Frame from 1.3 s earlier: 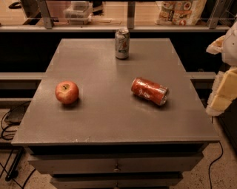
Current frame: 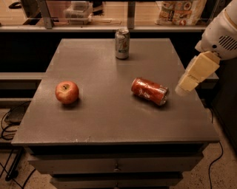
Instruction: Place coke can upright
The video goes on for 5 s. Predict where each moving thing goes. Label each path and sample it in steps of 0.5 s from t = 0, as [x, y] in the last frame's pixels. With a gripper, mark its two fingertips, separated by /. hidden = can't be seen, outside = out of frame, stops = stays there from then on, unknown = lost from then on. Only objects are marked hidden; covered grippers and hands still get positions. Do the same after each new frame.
red coke can: [150, 91] [150, 91] [150, 91] [150, 91] [150, 91] [150, 90] [150, 87] [151, 84] [150, 77] [150, 68] [147, 60]
robot gripper: [180, 92]/[189, 66] [164, 95]/[173, 68] [148, 99]/[157, 70] [138, 101]/[147, 72] [139, 103]/[148, 76] [141, 103]/[149, 78] [142, 98]/[150, 77] [144, 93]/[150, 76] [144, 86]/[149, 70] [143, 77]/[147, 61] [139, 69]/[143, 55]

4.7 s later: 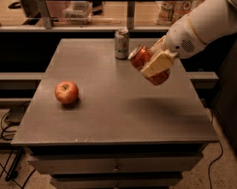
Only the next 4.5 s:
red coke can: [150, 65] [145, 59] [140, 55] [135, 58] [133, 62] [132, 69] [132, 75] [133, 81] [134, 87] [135, 88]
robot gripper: [143, 73]/[146, 58] [137, 67]/[141, 53] [132, 62]/[137, 49] [127, 65]/[133, 52] [125, 68]/[131, 55] [125, 76]/[131, 62] [125, 83]/[131, 68] [125, 89]/[133, 74] [126, 93]/[133, 79] [127, 95]/[136, 80]

